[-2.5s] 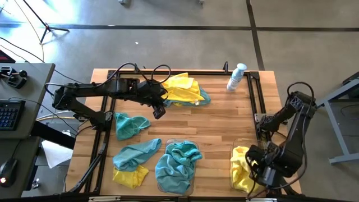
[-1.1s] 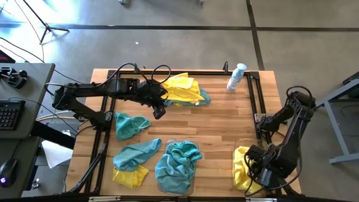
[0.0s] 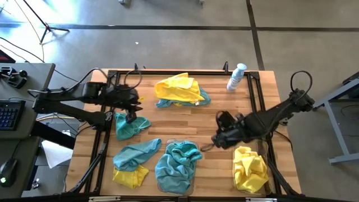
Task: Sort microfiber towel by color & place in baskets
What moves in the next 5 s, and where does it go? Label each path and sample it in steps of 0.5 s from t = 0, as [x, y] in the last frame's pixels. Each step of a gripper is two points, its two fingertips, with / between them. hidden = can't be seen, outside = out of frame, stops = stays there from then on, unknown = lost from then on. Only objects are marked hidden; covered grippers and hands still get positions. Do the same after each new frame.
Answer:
teal towel: [130, 126] [130, 126] [130, 126] [131, 126] [134, 126] [143, 122] [157, 119] [173, 128] [180, 141] [187, 154] [187, 159]
robot's left gripper: [141, 104]/[143, 108] [133, 109]/[135, 112] [128, 117]/[130, 120] [127, 124]/[129, 128] [129, 127]/[130, 127] [141, 120]/[141, 120] [152, 118]/[152, 118] [172, 131]/[172, 131] [177, 157]/[177, 157] [181, 158]/[181, 158] [182, 161]/[182, 161]
robot's right gripper: [217, 131]/[221, 127] [204, 115]/[208, 112] [198, 119]/[202, 116] [200, 119]/[203, 116] [211, 113]/[211, 113] [216, 116]/[216, 116] [221, 117]/[221, 117] [222, 117]/[222, 117] [223, 119]/[223, 119] stops

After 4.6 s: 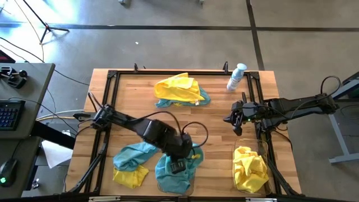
robot's left gripper: [182, 156]/[182, 156] [181, 162]/[181, 162] [181, 162]/[181, 164] [183, 156]/[185, 160] [182, 152]/[184, 157] [180, 140]/[181, 144] [166, 126]/[166, 129] [145, 117]/[146, 120] [145, 113]/[146, 116] [146, 116]/[146, 119] [146, 116]/[146, 119]
robot's right gripper: [223, 120]/[223, 120] [224, 122]/[224, 122] [224, 122]/[224, 122] [224, 122]/[224, 122] [224, 122]/[224, 122] [217, 120]/[217, 120] [204, 117]/[204, 117] [187, 94]/[187, 94] [181, 87]/[183, 85] [179, 95]/[184, 91] [183, 96]/[184, 96]

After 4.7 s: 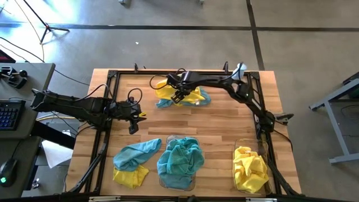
yellow towel: [179, 90] [179, 90] [183, 84] [210, 124] [237, 164] [259, 185] [242, 178] [237, 176] stops
robot's right gripper: [181, 96]/[185, 93] [183, 94]/[184, 93] [190, 82]/[190, 81] [219, 99]/[219, 99] [246, 149]/[246, 149] [275, 179]/[275, 179] [256, 162]/[256, 162] [243, 163]/[243, 163] [244, 163]/[244, 160] [251, 161]/[252, 155] [240, 176]/[239, 169]

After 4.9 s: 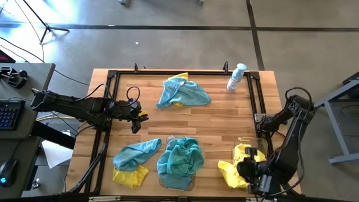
yellow towel: [238, 175] [238, 175] [242, 172] [248, 165] stops
robot's right gripper: [240, 174]/[240, 168] [239, 178]/[238, 172] [242, 165]/[242, 165] [260, 163]/[260, 163] [275, 166]/[275, 166] [258, 160]/[258, 160] [246, 159]/[246, 159] [242, 162]/[242, 162] [242, 164]/[243, 160] [250, 163]/[252, 157] [240, 166]/[241, 164]

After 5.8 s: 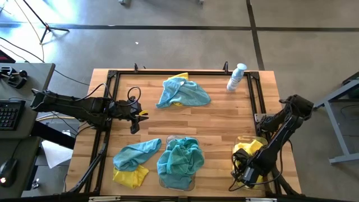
robot's left gripper: [148, 115]/[149, 118] [148, 115]/[149, 118] [148, 115]/[149, 118] [149, 115]/[149, 118] [151, 113]/[151, 116] [150, 111]/[150, 114] [150, 110]/[152, 112] [150, 122]/[152, 124] [139, 130]/[143, 133] [140, 143]/[145, 150] [136, 150]/[137, 151]
robot's right gripper: [242, 169]/[242, 169] [243, 171]/[243, 171] [248, 165]/[251, 163] [232, 148]/[237, 145] [198, 125]/[202, 121] [199, 110]/[204, 107] [211, 113]/[214, 109] [217, 117]/[219, 115] [221, 115]/[222, 112] stops

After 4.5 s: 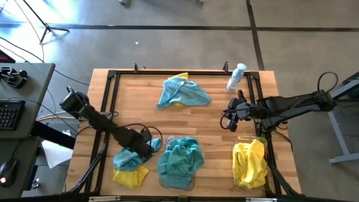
light blue towel: [136, 154] [134, 151] [144, 139] [175, 136] [189, 146] [187, 153] [183, 159] [179, 164] stops
robot's left gripper: [140, 143]/[145, 150] [136, 150]/[137, 151] [143, 133]/[144, 133] [178, 133]/[178, 133] [186, 147]/[186, 147] [186, 147]/[186, 147] [183, 154]/[183, 154] [178, 168]/[178, 168] [180, 172]/[181, 174] [182, 173]/[186, 177] [178, 169]/[183, 173]
robot's right gripper: [222, 115]/[223, 112] [222, 115]/[223, 112] [222, 115]/[223, 112] [222, 115]/[223, 112] [222, 115]/[223, 112] [224, 116]/[225, 114] [225, 119]/[225, 119] [222, 121]/[222, 121] [222, 122]/[222, 122] [222, 122]/[222, 122] [219, 123]/[219, 123]

